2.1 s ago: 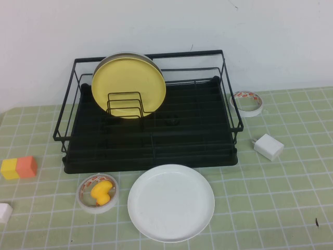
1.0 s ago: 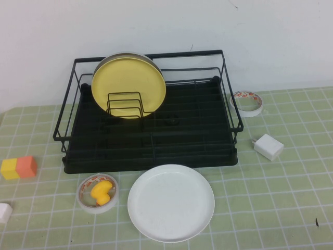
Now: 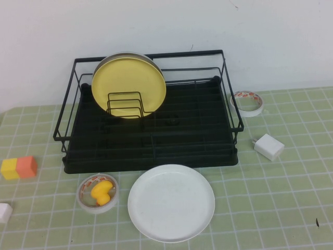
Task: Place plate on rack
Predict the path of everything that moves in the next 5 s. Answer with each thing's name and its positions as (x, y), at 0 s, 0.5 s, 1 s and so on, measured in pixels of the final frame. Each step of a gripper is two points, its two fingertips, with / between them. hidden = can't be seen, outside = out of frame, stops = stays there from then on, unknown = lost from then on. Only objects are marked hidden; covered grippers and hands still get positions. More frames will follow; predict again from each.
white plate: (171, 203) (171, 203) (171, 203) (171, 203) (170, 203) (170, 204) (164, 198) (158, 191) (121, 187) (108, 162) (104, 120)
robot's left gripper: outside outside (4, 226)/(4, 226) (5, 226)/(5, 226) (5, 226)/(5, 226) (8, 225)/(8, 225) (19, 221)/(19, 221) (59, 219)/(67, 208) (67, 209)/(81, 201) (72, 169)/(78, 173) (62, 86)/(68, 93)
robot's right gripper: outside outside (298, 165)/(298, 165) (215, 190)/(222, 187) (203, 201)/(215, 199) (206, 202)/(217, 200) (207, 202)/(207, 202) (196, 164)/(196, 163) (158, 143)/(159, 143) (155, 144)/(161, 125) (226, 128)/(225, 104)

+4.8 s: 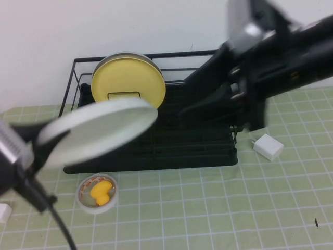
white plate: (97, 132) (114, 101) (125, 80) (127, 74) (129, 68) (129, 71) (129, 85) (129, 96) stops
robot's left gripper: (57, 123)/(63, 129) (86, 66)/(89, 73) (108, 73)/(110, 78) (112, 77)/(113, 82) (111, 60)/(113, 65) (108, 57)/(110, 62) (111, 74)/(113, 78) (110, 68)/(121, 87) (76, 30)/(77, 31) outside outside
robot's right gripper: (190, 114)/(194, 86) (243, 130)/(243, 126) (255, 132)/(255, 132) (256, 133)/(256, 133) (261, 135)/(261, 135) (261, 134)/(261, 134) (261, 134)/(261, 134) (261, 134)/(261, 134) outside outside outside

